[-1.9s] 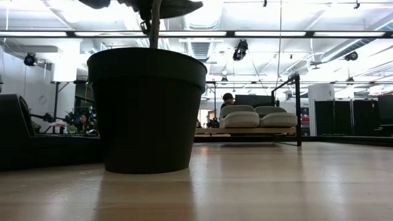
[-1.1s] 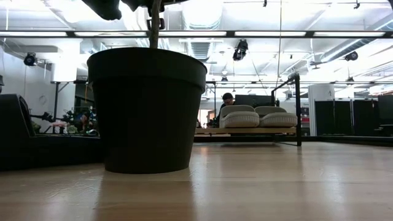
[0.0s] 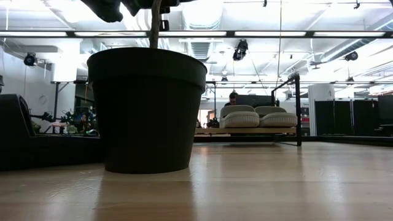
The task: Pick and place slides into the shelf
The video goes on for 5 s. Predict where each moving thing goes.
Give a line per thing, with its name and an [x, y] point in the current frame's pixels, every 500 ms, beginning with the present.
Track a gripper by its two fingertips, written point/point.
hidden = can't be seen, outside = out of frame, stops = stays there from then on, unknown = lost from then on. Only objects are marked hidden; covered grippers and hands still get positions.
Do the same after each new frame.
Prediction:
black slide sandal: [179, 0] [186, 0] hidden hidden hidden hidden hidden hidden hidden hidden [196, 3]
robot's left gripper: outside [169, 1]/[170, 3] outside outside outside outside outside outside outside outside/[167, 0] outside

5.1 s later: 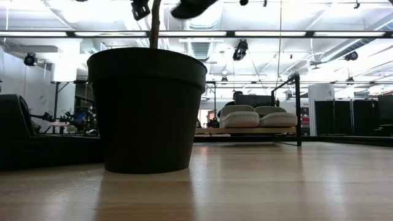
black slide sandal: [196, 3] [209, 29] [211, 60] [211, 74] [211, 88] [208, 95] [205, 103] [204, 106] [204, 107] [204, 108] [204, 112]
robot's left gripper: outside [139, 1]/[145, 9] [141, 16]/[146, 23] [140, 16]/[146, 24] [141, 17]/[146, 25] stops
robot's right gripper: outside [223, 13]/[223, 15] [217, 48]/[217, 50] [217, 66]/[218, 68] [213, 75]/[214, 77] [205, 82]/[206, 84] [202, 91]/[202, 93] [201, 102]/[202, 104] [202, 104]/[203, 106] [202, 99]/[207, 107] [208, 99]/[214, 107]

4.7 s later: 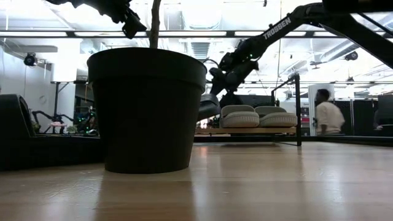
black slide sandal: [204, 109] [205, 114] [206, 118] stops
robot's left gripper: [140, 19]/[145, 27] [140, 19]/[145, 27] [140, 19]/[145, 27] [140, 19]/[145, 27] [152, 26]/[156, 28] [153, 22]/[156, 23] [153, 23]/[156, 23] [155, 28]/[157, 27] [145, 50]/[145, 46] [132, 49]/[128, 48] [101, 39]/[92, 33]
robot's right gripper: [208, 100]/[214, 107] [208, 97]/[213, 105] [210, 100]/[216, 106] [219, 90]/[222, 95] [236, 37]/[237, 41] outside [256, 9]/[256, 16] outside [287, 2]/[282, 7] [280, 13]/[278, 17] [280, 13]/[278, 17]

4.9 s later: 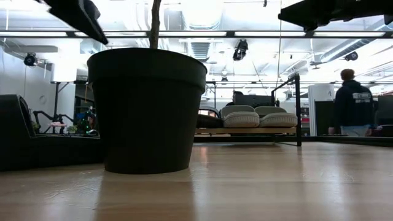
black slide sandal: [52, 138] [52, 138] [52, 138] [52, 138] [52, 138] [52, 138] [52, 125] [52, 105] [55, 70] [87, 24] [121, 13]
robot's left gripper: [107, 39]/[99, 34] [54, 46]/[30, 39] [3, 31]/outside outside outside outside outside outside outside [59, 6]/[59, 6] [100, 11]/[100, 11]

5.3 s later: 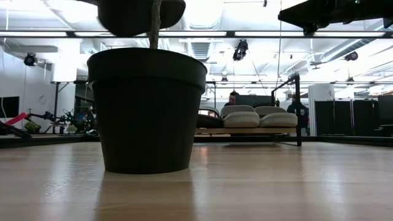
black slide sandal: [140, 10] [155, 23] [155, 30] [160, 42] [166, 53] [170, 62] [175, 69] [179, 76] hidden hidden hidden
robot's left gripper: [118, 6]/[118, 6] [136, 16]/[136, 16] [136, 24]/[136, 24] [139, 28]/[139, 28] [149, 48]/[149, 48] [154, 51]/[154, 51] [164, 64]/[164, 64] [171, 69]/[171, 69] [173, 79]/[173, 79] [169, 81]/[169, 81] [161, 89]/[161, 89]
robot's right gripper: [279, 15]/[278, 17] [279, 16]/[278, 18] [279, 16]/[278, 18] [279, 17]/[278, 19] [279, 18]/[278, 20] [279, 19]/[278, 21] [279, 19]/[278, 21] [279, 19]/[278, 21] [278, 22]/[277, 23] stops

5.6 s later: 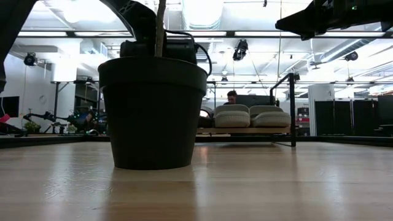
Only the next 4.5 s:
robot's left gripper: [154, 98]/[154, 98] [154, 91]/[154, 91] [150, 94]/[150, 94] [148, 110]/[148, 110] [150, 107]/[152, 111] [151, 97]/[153, 107] [151, 87]/[151, 93] [145, 51]/[144, 51] outside outside

